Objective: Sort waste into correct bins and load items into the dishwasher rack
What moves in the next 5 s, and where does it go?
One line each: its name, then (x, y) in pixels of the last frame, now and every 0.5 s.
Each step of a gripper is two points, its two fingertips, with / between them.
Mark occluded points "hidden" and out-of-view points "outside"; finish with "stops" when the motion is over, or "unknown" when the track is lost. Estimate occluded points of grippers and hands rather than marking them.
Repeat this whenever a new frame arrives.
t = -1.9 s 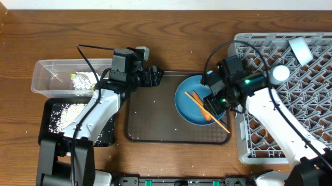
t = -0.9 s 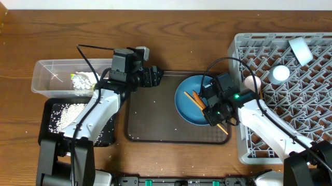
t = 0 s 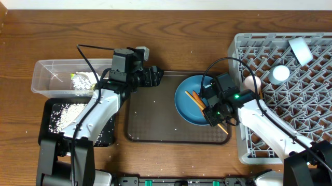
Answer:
wooden chopstick: (206, 113) (206, 113) (208, 113) (237, 107) (266, 101) (270, 100) (266, 97) stops
robot's right gripper: (206, 117)/(210, 115) (208, 118)/(209, 117) (209, 116)/(209, 116) (237, 105)/(237, 105) (265, 105)/(266, 105) (268, 106)/(269, 106) (267, 105)/(267, 105) (267, 97)/(267, 97) (262, 96)/(273, 94) (255, 92)/(284, 93) (252, 92)/(281, 94)

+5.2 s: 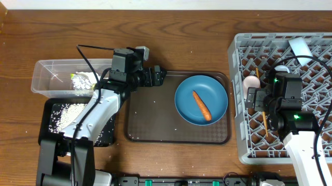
orange carrot: (202, 106) (202, 106) (202, 106) (202, 106) (202, 106) (202, 106) (202, 106) (202, 106) (202, 106) (200, 105) (175, 90)
robot's left gripper: (146, 70)/(166, 71) (159, 82)/(180, 84) (181, 96)/(205, 101) (184, 108)/(210, 111) (188, 100)/(213, 99) (194, 103)/(214, 103) (195, 106)/(214, 105) (195, 108)/(212, 106) (198, 108)/(208, 107) (199, 106)/(205, 105) (183, 88)/(188, 87)

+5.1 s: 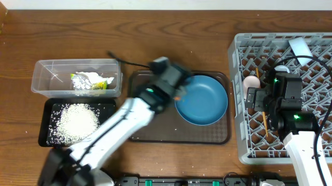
orange carrot: (169, 86) (84, 90) (72, 105) (79, 114) (84, 114) (84, 115) hidden (84, 115) stops
robot's left gripper: (170, 84)/(176, 82) (83, 91)/(86, 86) (71, 109)/(73, 103) (79, 116)/(80, 111) (79, 117)/(81, 110) (81, 103)/(87, 93) (116, 99)/(128, 92) (157, 95)/(172, 94) (165, 104)/(178, 103) (170, 106)/(182, 105) (173, 106)/(181, 106)

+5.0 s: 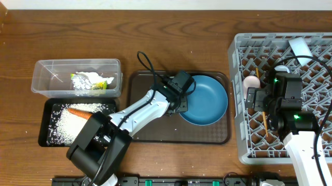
blue plate: (201, 100) (201, 101) (202, 101) (202, 101) (200, 103) (198, 104) (198, 105) (201, 106) (203, 106) (207, 104) (226, 90)
robot's left gripper: (173, 106)/(182, 106) (177, 106)/(177, 106) (177, 99)/(177, 99) (174, 100)/(175, 100) (171, 102)/(172, 102) (170, 102)/(171, 102) (169, 101)/(170, 101) (175, 103)/(175, 103) (175, 104)/(176, 104) (175, 105)/(179, 105) (164, 98)/(184, 100)
robot's right gripper: (250, 92)/(279, 94) (250, 92)/(279, 94) (250, 92)/(279, 94) (250, 92)/(279, 93) (230, 101)/(252, 105) (228, 104)/(239, 107) (229, 102)/(240, 103) (225, 106)/(236, 106) (226, 106)/(230, 106) (229, 102)/(229, 102) (242, 93)/(242, 93)

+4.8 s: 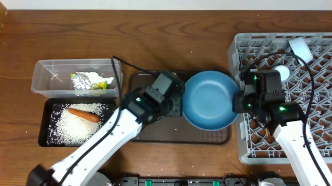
wooden chopstick: (262, 102) (262, 102) (262, 102) (262, 102) (262, 102) (262, 102) (262, 102) (259, 100) (257, 99) stops
blue plate: (211, 100) (256, 69) hidden hidden hidden hidden hidden hidden hidden hidden (331, 114)
robot's left gripper: (170, 104)/(183, 105) (157, 96)/(184, 98) stops
robot's right gripper: (235, 96)/(235, 96) (293, 70)/(293, 70) outside outside outside outside outside outside outside outside (309, 77)/(323, 70)

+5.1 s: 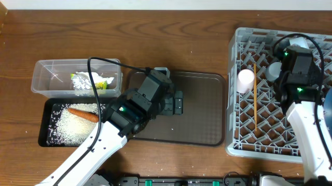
blue plate: (331, 114) hidden hidden (331, 115) (331, 115) (331, 115) (314, 118) (301, 121) stops
robot's right gripper: (307, 73)/(318, 69) outside outside outside outside outside (331, 101)/outside (306, 97)/(311, 103) (258, 91)/(266, 94) (229, 91)/(239, 92) (234, 100)/(235, 100)

